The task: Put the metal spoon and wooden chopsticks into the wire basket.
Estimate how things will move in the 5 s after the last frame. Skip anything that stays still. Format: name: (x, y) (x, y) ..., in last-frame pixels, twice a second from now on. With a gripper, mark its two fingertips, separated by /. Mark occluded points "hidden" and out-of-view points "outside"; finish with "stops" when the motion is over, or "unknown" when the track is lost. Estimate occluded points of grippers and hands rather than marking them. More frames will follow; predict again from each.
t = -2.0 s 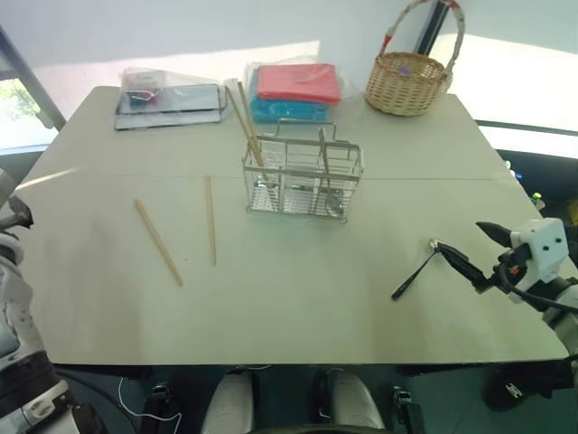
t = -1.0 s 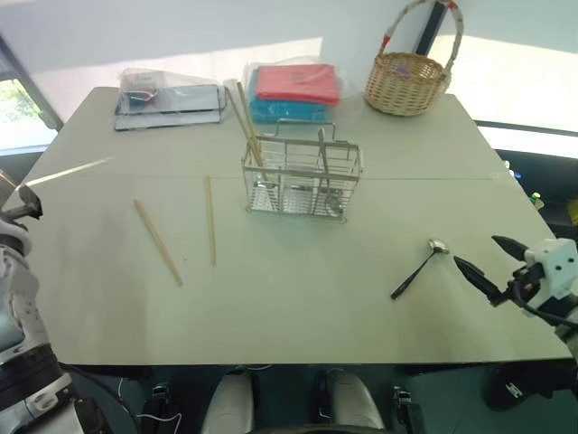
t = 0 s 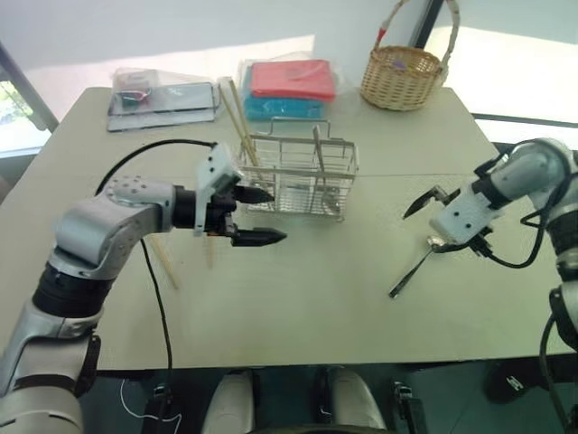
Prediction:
metal spoon: (419, 267) (419, 267) (415, 263) (410, 225) (395, 100) (335, 115) (331, 172) stops
left gripper: (288, 236)/(275, 199) (291, 240)/(281, 203) (292, 231)/(281, 194) (286, 218)/(273, 181) (271, 182)/(252, 146) (271, 165)/(250, 130) (245, 140)/(219, 113) (157, 94)/(114, 96) (144, 203)/(107, 205) (144, 212)/(135, 214) (143, 206)/(136, 208)
right gripper: (432, 250)/(403, 218) (428, 267)/(395, 241) (421, 261)/(408, 253) (411, 229)/(406, 224) (387, 123)/(386, 117) (328, 125)/(332, 118) (323, 137)/(345, 115) (335, 157)/(348, 108) (326, 231)/(330, 186) (330, 238)/(335, 193) (337, 235)/(343, 193)

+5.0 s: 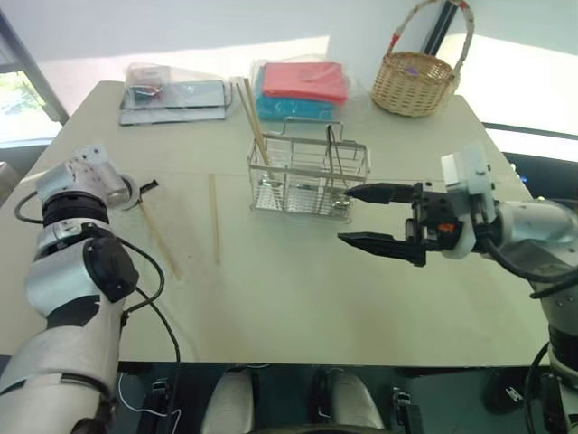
wooden chopstick: (157, 236) (116, 23) (261, 61) (263, 87) (265, 113) (266, 133) stops
wooden chopstick: (211, 221) (211, 221) (211, 221) (211, 221) (211, 221) (211, 221) (211, 221) (209, 219) (208, 218) (114, 107) (211, 14)
left gripper: (143, 206)/(136, 208) outside (266, 0)/(258, 0) (238, 44)/(215, 43) (210, 88)/(172, 86) (206, 141)/(155, 140) (226, 191)/(191, 192) (217, 195)/(203, 195) (212, 195)/(206, 195) (98, 72)/(90, 73) outside
right gripper: (337, 235)/(343, 193) (344, 225)/(354, 184) (345, 222)/(359, 183) (340, 221)/(355, 182) (336, 220)/(350, 181) (332, 227)/(345, 186) (340, 242)/(350, 203) (338, 240)/(350, 201) (337, 237)/(350, 196) (339, 231)/(350, 191) (343, 228)/(357, 188)

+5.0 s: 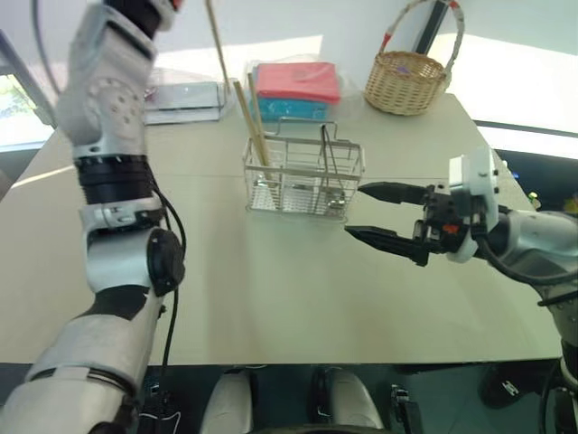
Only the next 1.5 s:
wooden chopstick: (211, 14) (271, 76) (260, 115) (254, 138)
left gripper: outside (278, 37)/(271, 37) (262, 25)/(232, 24) (232, 11)/(187, 2)
right gripper: (343, 228)/(357, 188) (346, 220)/(363, 183) (344, 208)/(362, 171) (342, 198)/(360, 161)

